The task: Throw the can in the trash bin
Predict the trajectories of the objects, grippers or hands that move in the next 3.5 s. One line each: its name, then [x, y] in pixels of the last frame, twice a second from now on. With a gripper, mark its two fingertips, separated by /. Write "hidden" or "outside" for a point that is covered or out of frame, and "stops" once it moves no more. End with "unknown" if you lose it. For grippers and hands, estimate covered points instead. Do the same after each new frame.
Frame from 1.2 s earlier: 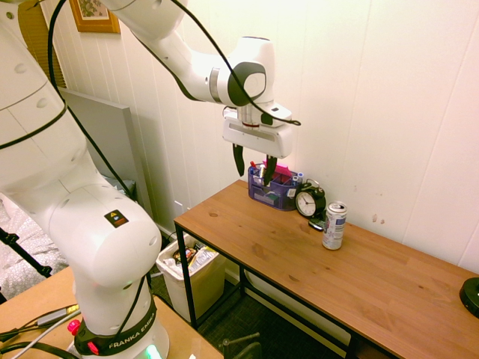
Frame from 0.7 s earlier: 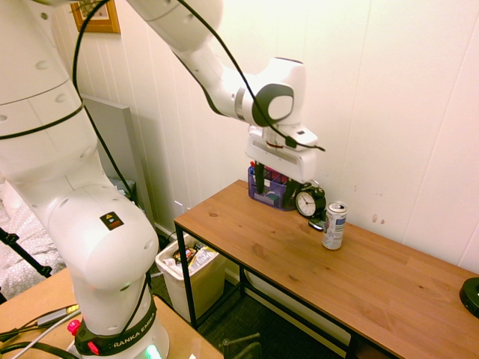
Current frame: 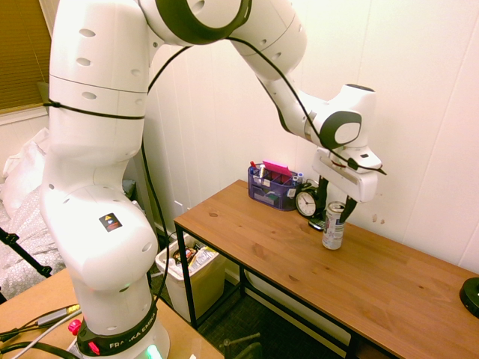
silver drink can: [335, 226] [332, 225] [330, 223] [318, 214] [268, 172] [217, 130] [205, 173] [202, 237]
gripper: [339, 219]/[321, 204] [342, 217]/[324, 203] [339, 217]/[326, 206] [329, 214]/[318, 205] [280, 151]/[269, 146] [224, 111]/[212, 109] [195, 118]/[184, 117] [197, 117]/[183, 115]

